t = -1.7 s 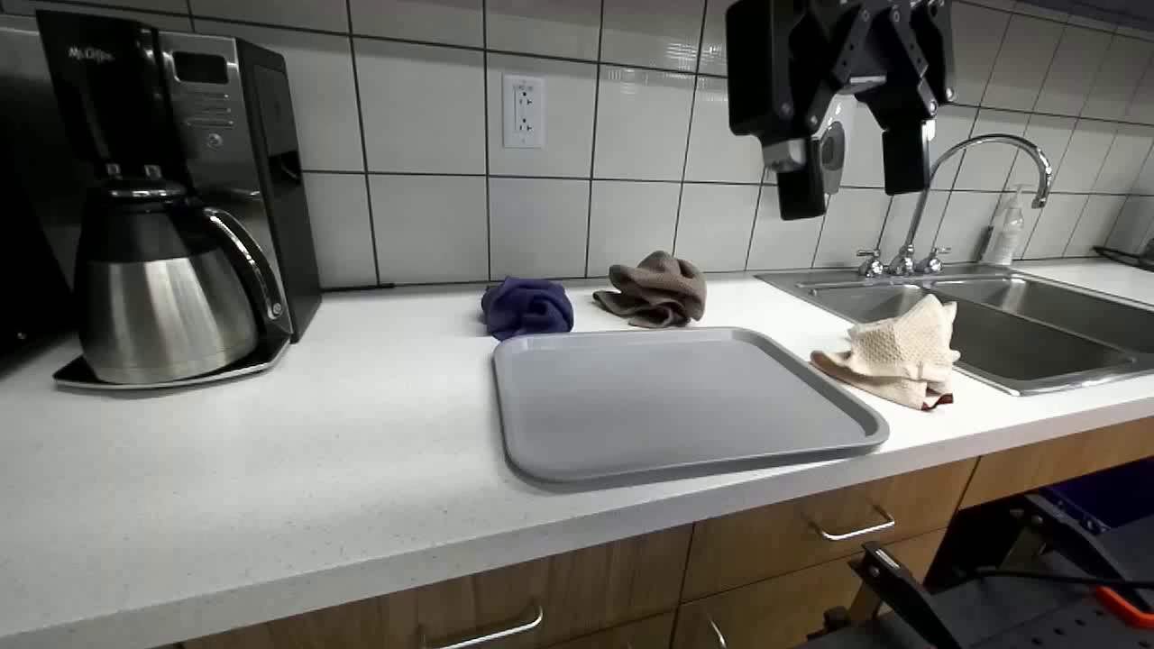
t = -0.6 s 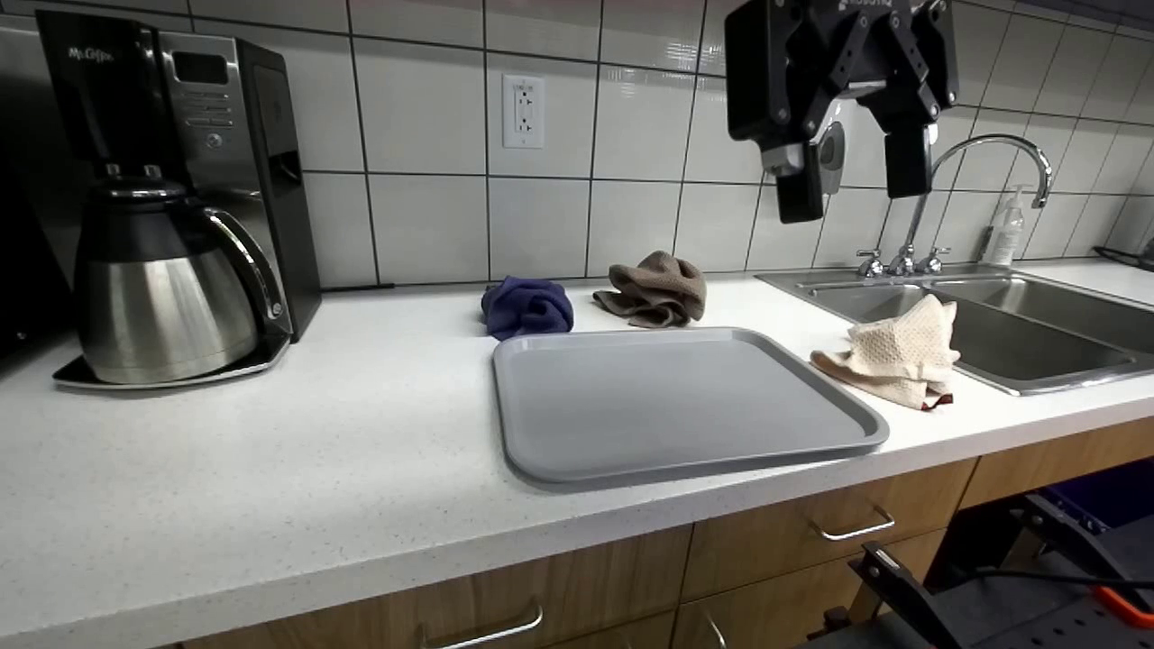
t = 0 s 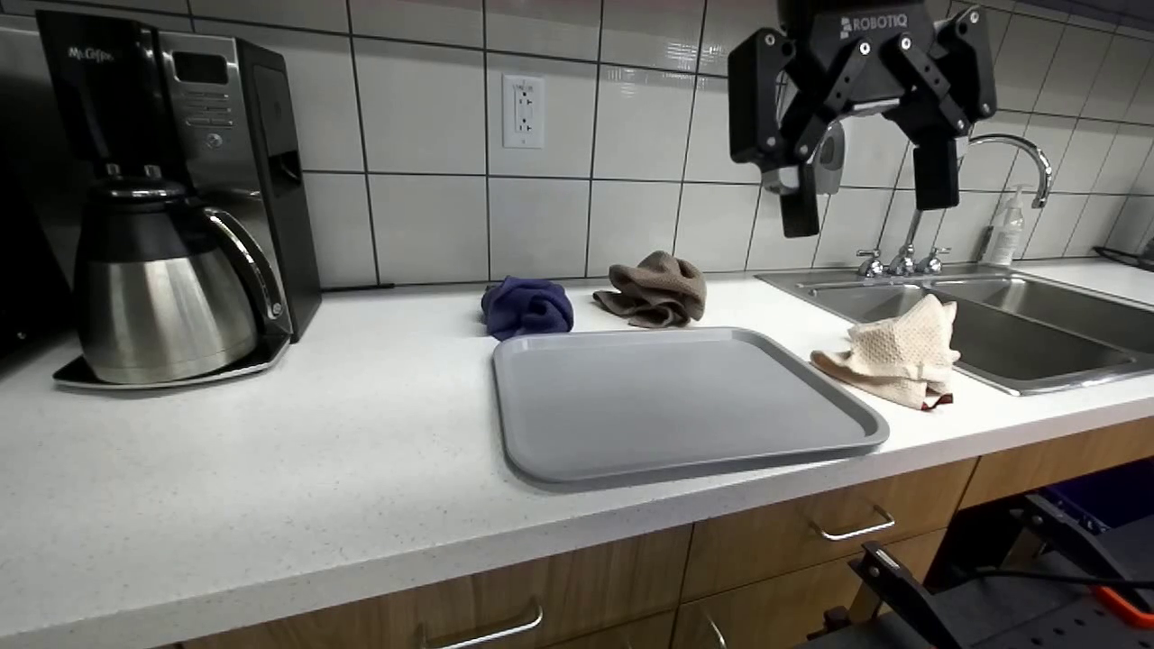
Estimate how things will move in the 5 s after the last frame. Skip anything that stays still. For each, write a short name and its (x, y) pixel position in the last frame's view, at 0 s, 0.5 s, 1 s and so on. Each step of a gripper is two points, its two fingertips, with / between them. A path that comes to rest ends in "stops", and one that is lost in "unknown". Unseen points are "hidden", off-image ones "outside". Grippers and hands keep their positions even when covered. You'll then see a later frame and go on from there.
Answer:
gripper: (924, 208)/(806, 233) (929, 213)/(804, 237) (940, 222)/(812, 241) (952, 232)/(827, 247) (952, 241)/(836, 258) (957, 258)/(847, 272) (974, 256)/(869, 268) (995, 252)/(895, 265) (1000, 253)/(907, 261) (991, 268)/(906, 273) (973, 291)/(895, 295)

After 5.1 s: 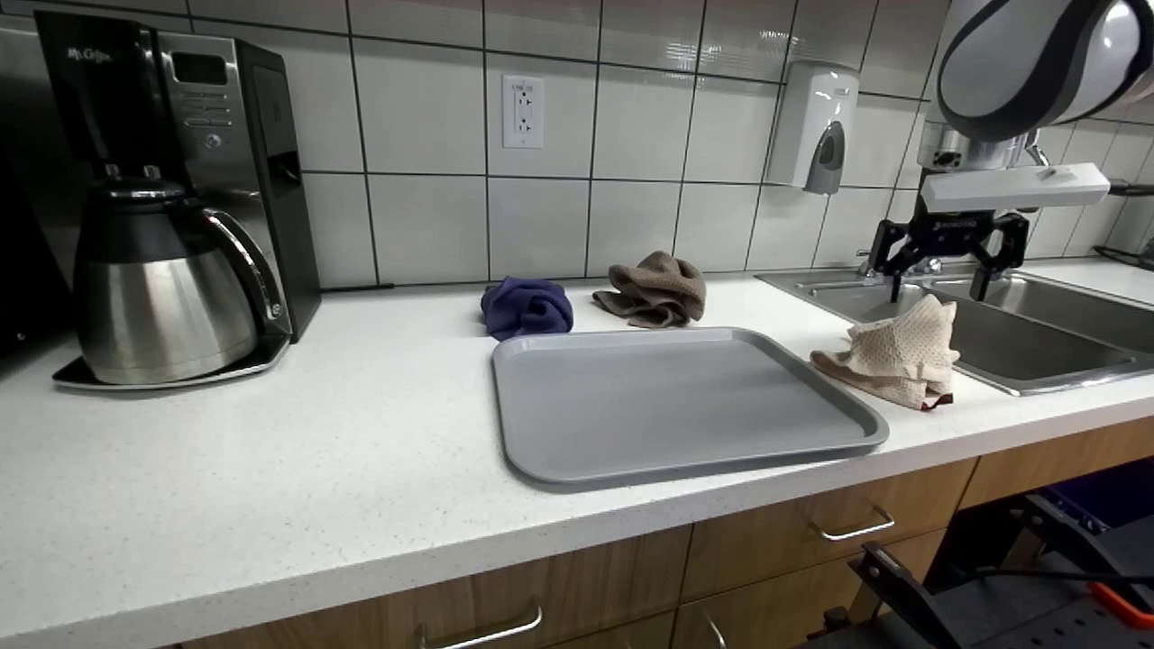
cream waffle cloth: (896, 355) (896, 355) (896, 355) (896, 355) (896, 355) (896, 356) (899, 363) (904, 367) (918, 359) (928, 343) (905, 315)
gripper: (972, 297)/(895, 301) (966, 323)/(892, 325) (961, 333)/(888, 335) (961, 333)/(889, 335) (961, 334)/(888, 336) (949, 340)/(877, 338) (962, 358)/(888, 357) (948, 376)/(900, 374) (937, 369)/(925, 369) (943, 332)/(933, 333) (919, 298)/(909, 299)

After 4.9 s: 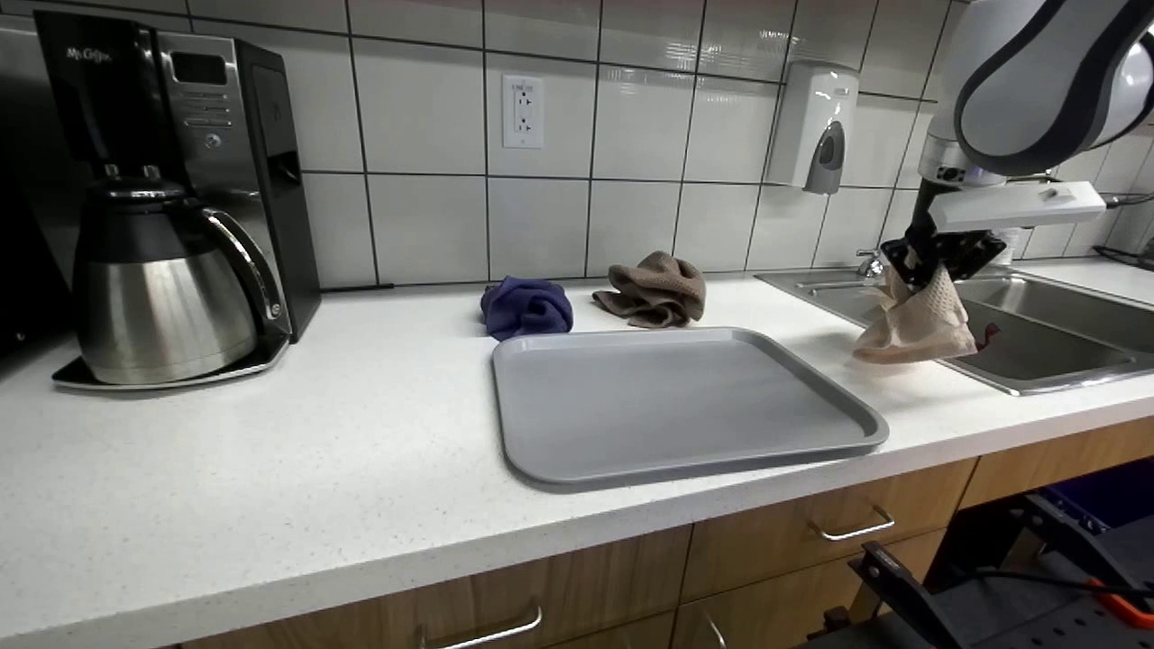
cream waffle cloth: (916, 319) (875, 302) (848, 311) (822, 321) (795, 335) (785, 352) (801, 364) (807, 369) (796, 370) (786, 370) (782, 369)
gripper: (929, 305)/(919, 306) (884, 286)/(876, 286) (851, 289)/(842, 290) (826, 302)/(818, 304) (792, 316)/(784, 317) (784, 334)/(776, 336) (808, 351)/(801, 353) (817, 362)/(810, 363) (799, 361)/(793, 363) (790, 370)/(779, 374) (814, 360)/(780, 374)

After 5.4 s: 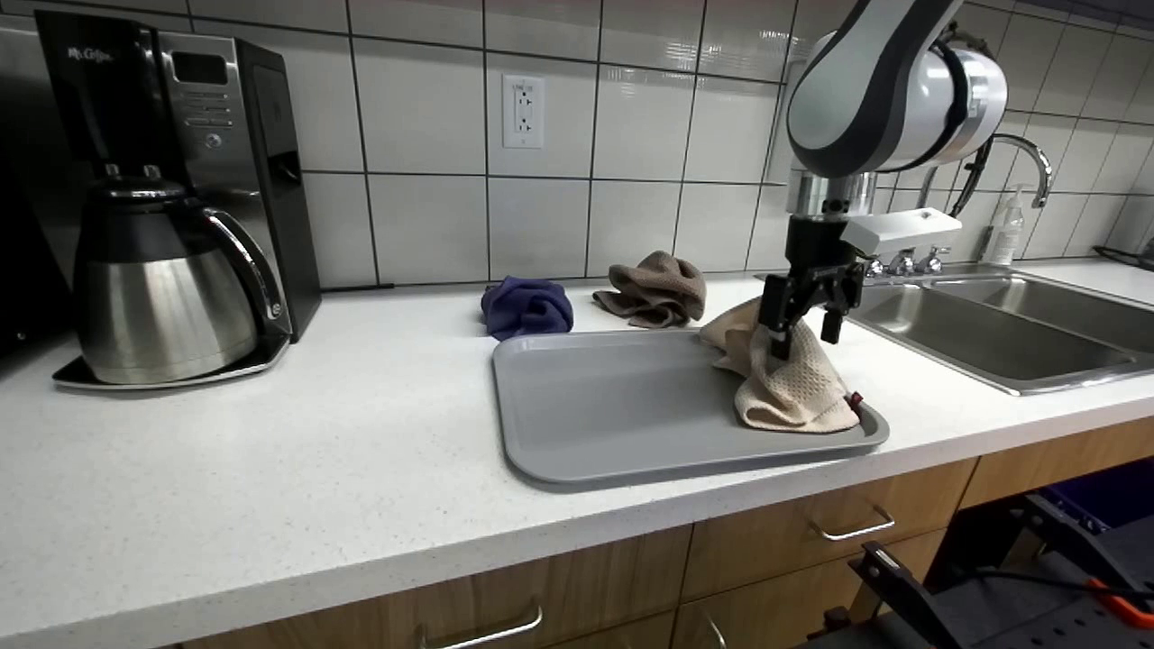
gripper: (825, 341)/(783, 358) (821, 313)/(778, 328) (817, 289)/(773, 302) (817, 289)/(773, 302) (817, 289)/(773, 302) (811, 285)/(768, 299) (788, 271)/(746, 285) (761, 269)/(720, 283) (739, 274)/(700, 287) (725, 276)/(687, 290) (713, 274)/(676, 287)

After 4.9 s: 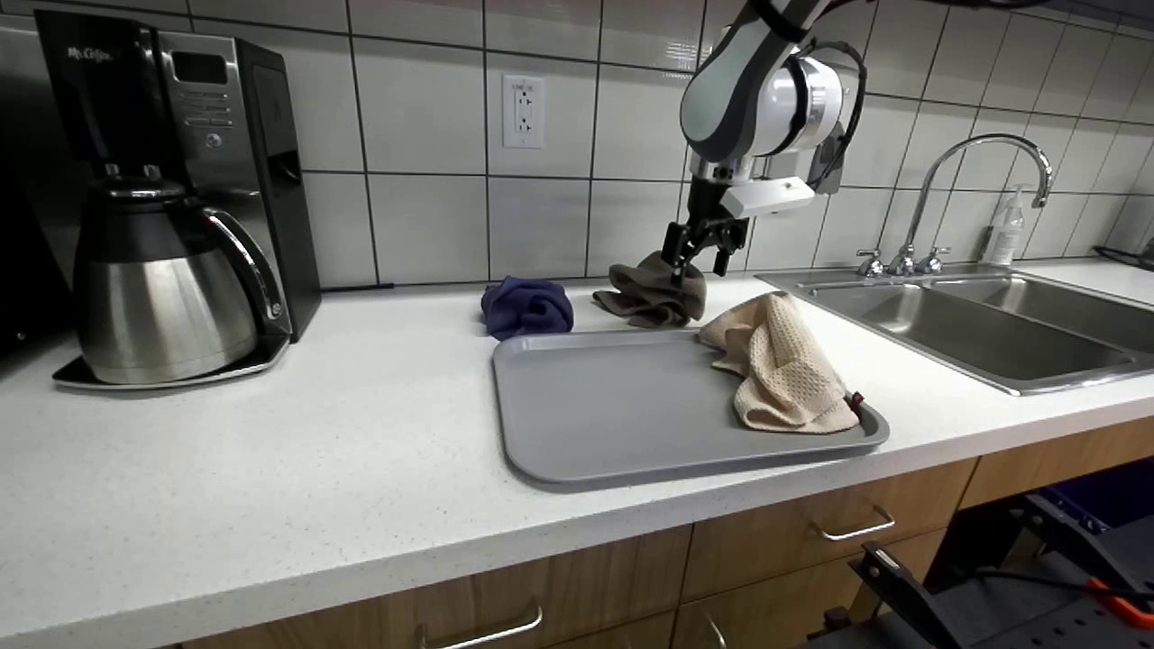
gripper: (717, 274)/(679, 287) (699, 278)/(663, 291) (685, 288)/(649, 302) (680, 293)/(645, 307) (673, 301)/(650, 310) (662, 307)/(660, 308) (663, 307)/(660, 308) (663, 304)/(660, 305) (669, 286)/(666, 287) (674, 271)/(671, 272) (676, 258)/(673, 259)

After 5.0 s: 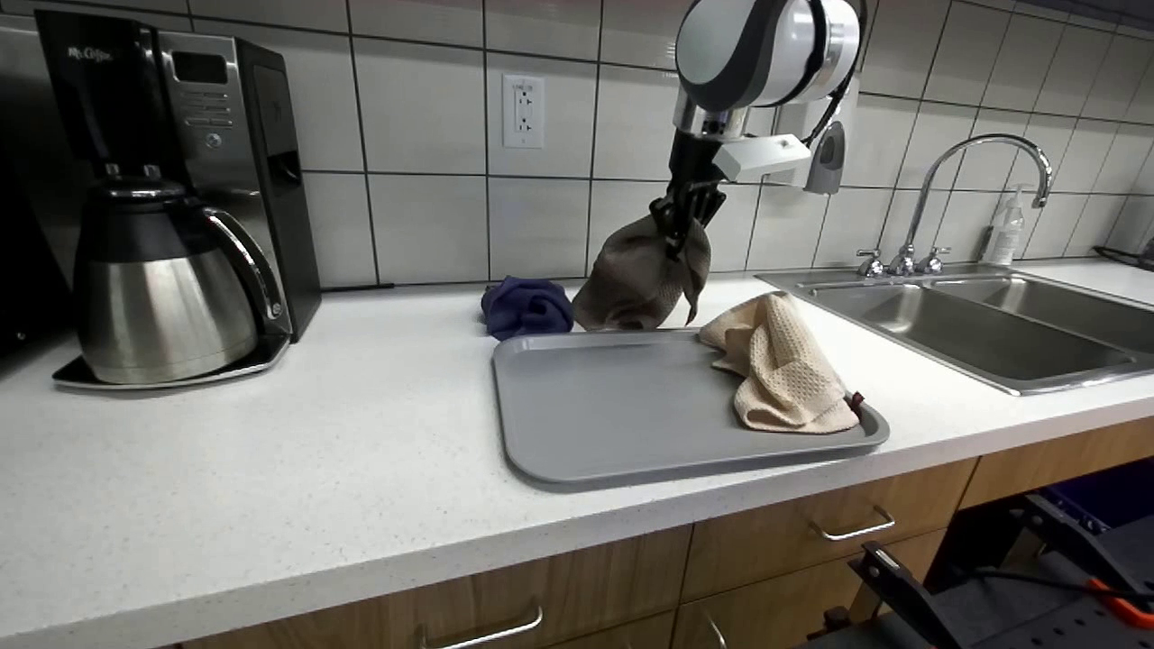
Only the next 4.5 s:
brown cloth: (646, 276) (655, 272) (662, 269) (652, 268) (654, 278) (667, 297) (680, 315) (685, 330) (685, 343) (685, 356)
gripper: (676, 258)/(673, 259) (689, 250)/(687, 251) (699, 251)/(697, 253) (685, 248)/(683, 250) (682, 247)/(680, 248) (700, 253)/(698, 254) (725, 278)/(723, 279) (735, 307)/(732, 309) (737, 339)/(735, 340) (743, 344)/(740, 345)

